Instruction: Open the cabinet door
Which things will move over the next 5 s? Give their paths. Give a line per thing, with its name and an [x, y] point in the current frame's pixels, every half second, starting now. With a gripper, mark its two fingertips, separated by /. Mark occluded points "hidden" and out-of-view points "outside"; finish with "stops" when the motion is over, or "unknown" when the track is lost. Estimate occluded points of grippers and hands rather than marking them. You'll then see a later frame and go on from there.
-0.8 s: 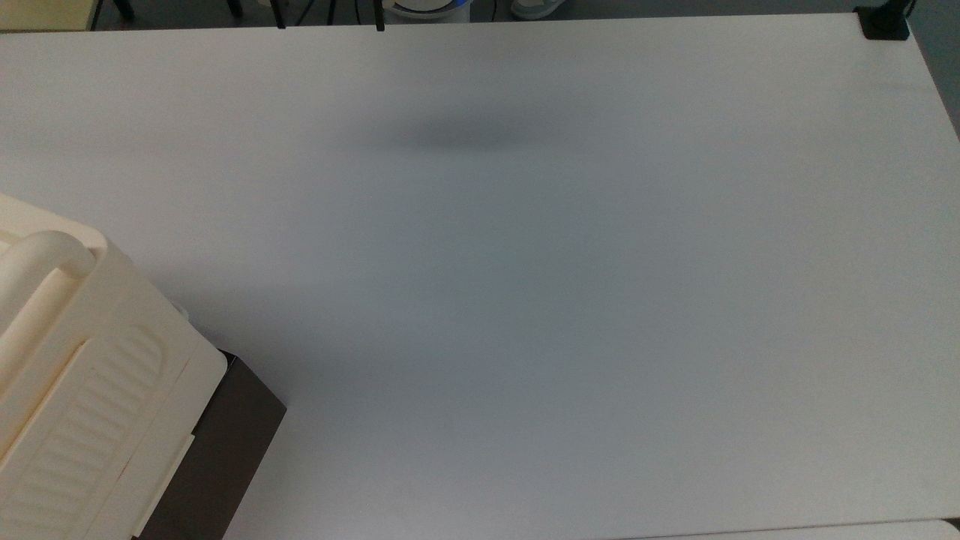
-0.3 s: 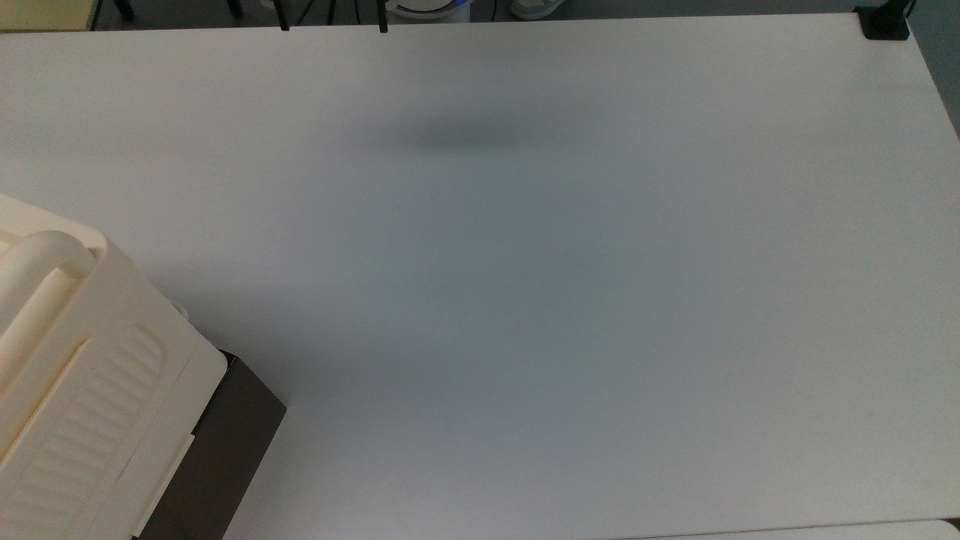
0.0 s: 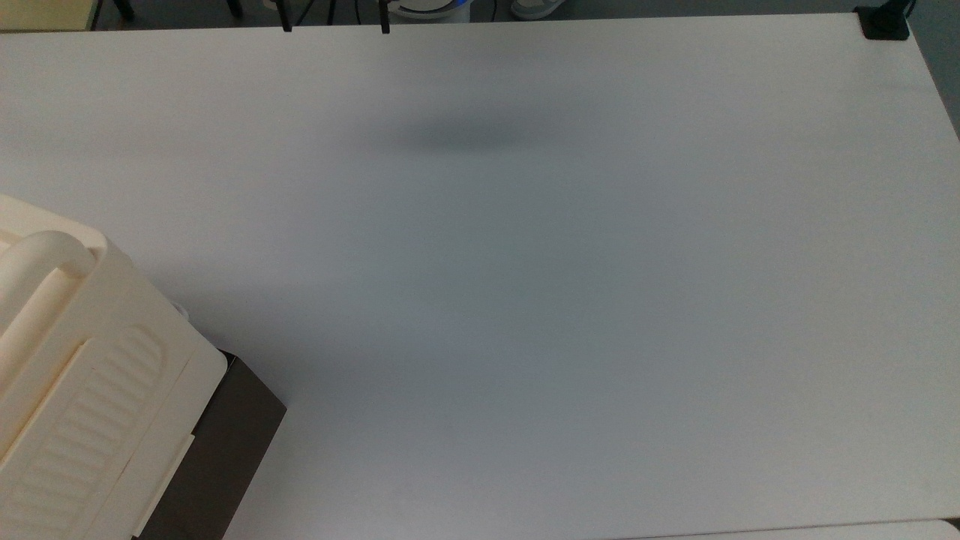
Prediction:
gripper: [300, 26]/[389, 27] [298, 25]/[387, 26] [240, 46]/[336, 48] [196, 90]/[270, 96] [160, 169]/[214, 177] [142, 220]/[192, 230] [108, 239]/[157, 250] [89, 245]/[138, 257] [97, 258]/[123, 265] [105, 260]/[119, 264] [106, 254]/[120, 258]

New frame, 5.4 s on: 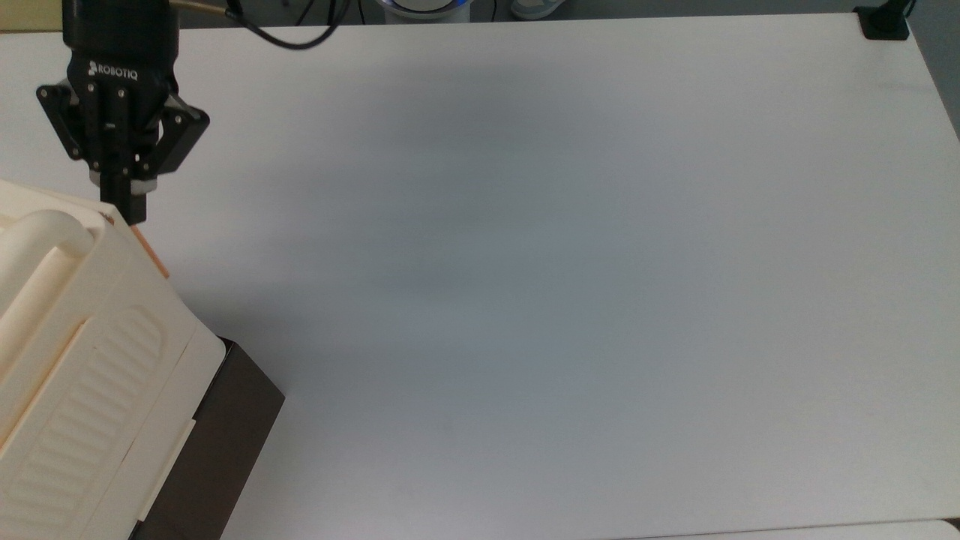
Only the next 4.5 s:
cream plastic cabinet door: [69, 233] [79, 200] [84, 167] [76, 126] [55, 79] [24, 48] [10, 41] stops
gripper: [119, 219]/[132, 222] [137, 176]/[150, 179] [133, 113]/[161, 120] [98, 53]/[156, 65] outside outside outside outside [296, 2]/outside [298, 26]/[385, 22]

